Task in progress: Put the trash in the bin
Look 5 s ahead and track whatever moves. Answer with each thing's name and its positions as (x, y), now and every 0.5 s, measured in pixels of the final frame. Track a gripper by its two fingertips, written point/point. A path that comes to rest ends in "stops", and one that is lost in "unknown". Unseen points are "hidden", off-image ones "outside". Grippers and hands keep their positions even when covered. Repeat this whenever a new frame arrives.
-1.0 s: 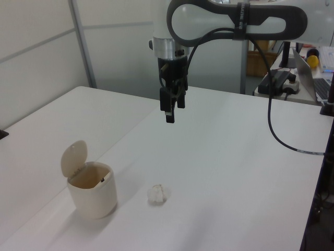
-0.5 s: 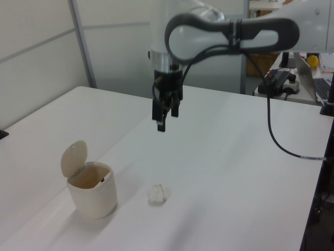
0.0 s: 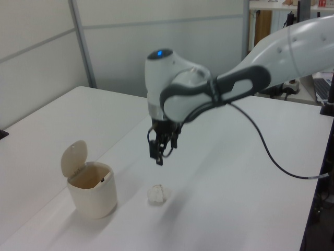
crumpled white paper ball: (157, 194) (157, 194) (157, 197) (152, 194) (139, 181) (118, 159) (105, 169) hidden hidden hidden hidden
gripper: (174, 147)/(161, 163) (167, 175)/(153, 193) (166, 193)/(153, 212) (158, 196)/(151, 206) (141, 181)/(136, 187) (121, 157)/(115, 162) (109, 169)/(98, 175) (112, 158)/(88, 170) (151, 136)/(133, 152) (179, 116)/(167, 132) (190, 106)/(179, 121)

